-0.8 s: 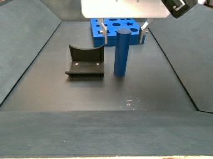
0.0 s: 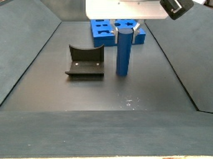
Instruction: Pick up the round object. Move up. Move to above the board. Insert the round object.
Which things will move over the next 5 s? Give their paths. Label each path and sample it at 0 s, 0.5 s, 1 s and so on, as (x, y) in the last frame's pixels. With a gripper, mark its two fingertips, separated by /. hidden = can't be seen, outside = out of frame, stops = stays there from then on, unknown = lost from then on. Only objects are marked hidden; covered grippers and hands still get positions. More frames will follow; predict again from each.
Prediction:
blue round cylinder: (124, 52) (124, 52) (124, 52) (124, 52) (124, 52) (124, 52) (124, 52) (124, 52) (124, 52) (122, 44) (119, 32)
gripper: (118, 42)/(130, 42) (118, 42)/(130, 42) (118, 42)/(131, 42) (118, 42)/(131, 42) (118, 42)/(131, 42) (118, 42)/(131, 42) (118, 42)/(131, 42) (118, 42)/(131, 42) (118, 42)/(131, 42) (114, 34)/(127, 34) (112, 13)/(127, 13)

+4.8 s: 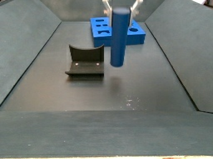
blue round cylinder: (119, 37) (119, 25) (119, 12) (119, 4) hidden hidden (109, 3) (112, 6) (116, 10) (117, 11) (119, 12)
gripper: (112, 22)/(127, 22) (112, 1)/(128, 2) outside outside outside outside outside outside outside outside (115, 1)/(124, 1)

